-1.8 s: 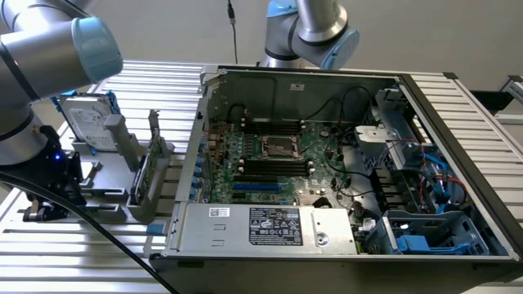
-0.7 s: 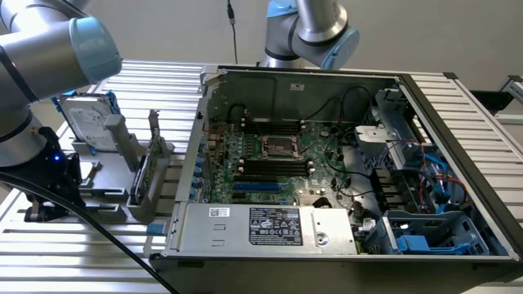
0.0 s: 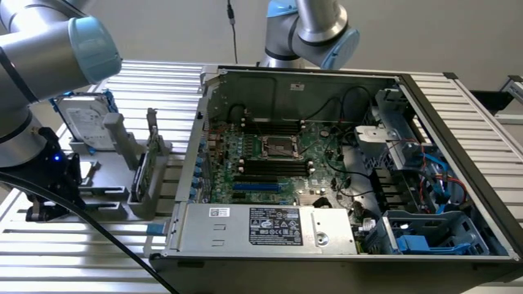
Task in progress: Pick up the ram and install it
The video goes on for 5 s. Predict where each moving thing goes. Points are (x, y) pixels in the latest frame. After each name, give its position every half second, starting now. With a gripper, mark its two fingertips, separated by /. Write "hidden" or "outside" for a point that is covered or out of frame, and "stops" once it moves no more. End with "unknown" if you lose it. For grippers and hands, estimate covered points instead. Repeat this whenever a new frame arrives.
green RAM stick: (78, 207) (77, 207) (76, 206) (73, 203) (69, 199) (65, 193) (61, 185) (59, 177) (61, 168) (67, 159) (77, 149)
gripper: (77, 208)/(76, 210) (77, 207)/(76, 210) (75, 206)/(75, 209) (73, 204)/(72, 206) (70, 200)/(69, 202) (66, 193)/(65, 196) (61, 186)/(60, 188) (58, 177)/(57, 180) (58, 169)/(57, 171) (66, 159)/(64, 161) (74, 149)/(73, 151)

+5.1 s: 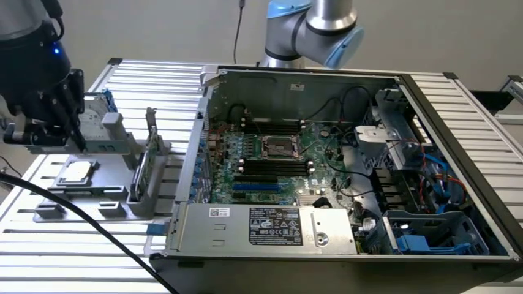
green RAM stick: (78, 147) (90, 141) (101, 134) (115, 131) (132, 131) (150, 131) (168, 131) (186, 131) (203, 129) (220, 128) (236, 125)
gripper: (76, 146)/(75, 149) (86, 136)/(85, 139) (99, 131)/(98, 133) (115, 129)/(114, 131) (133, 129)/(132, 131) (150, 129)/(149, 132) (168, 129)/(167, 132) (185, 130)/(184, 132) (202, 129)/(202, 132) (220, 127)/(219, 130) (235, 125)/(235, 127)

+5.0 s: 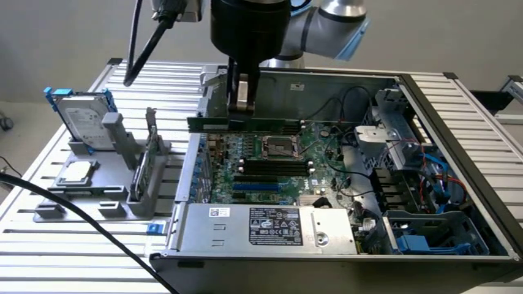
green RAM stick: (236, 125) (248, 123) (257, 124) (264, 127) (270, 129) (273, 129) (276, 128) (278, 128) (280, 129) stops
gripper: (235, 125)/(235, 127) (246, 122)/(246, 125) (256, 123)/(256, 125) (264, 127)/(264, 129) (269, 129)/(269, 131) (272, 129)/(272, 131) (275, 129)/(275, 131) (276, 128)/(276, 130) (278, 127)/(278, 129) (281, 128)/(281, 130) (283, 130)/(283, 132)

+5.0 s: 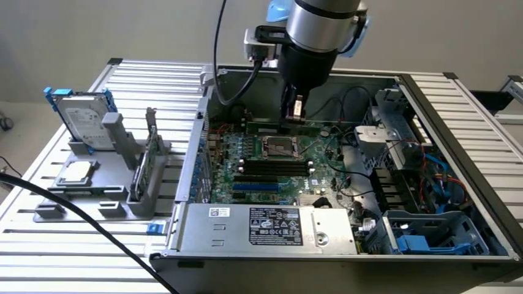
green RAM stick: (284, 129) (284, 131) (284, 133) (283, 136) (282, 140) (281, 143) (280, 146) (279, 150) (279, 154) (279, 158) (278, 159)
gripper: (283, 130)/(283, 132) (283, 132)/(283, 134) (284, 133)/(284, 135) (280, 136)/(280, 138) (280, 139)/(280, 141) (279, 143)/(279, 145) (279, 146)/(279, 148) (278, 150)/(278, 152) (278, 154)/(278, 156) (277, 157)/(277, 159) (277, 159)/(277, 160)

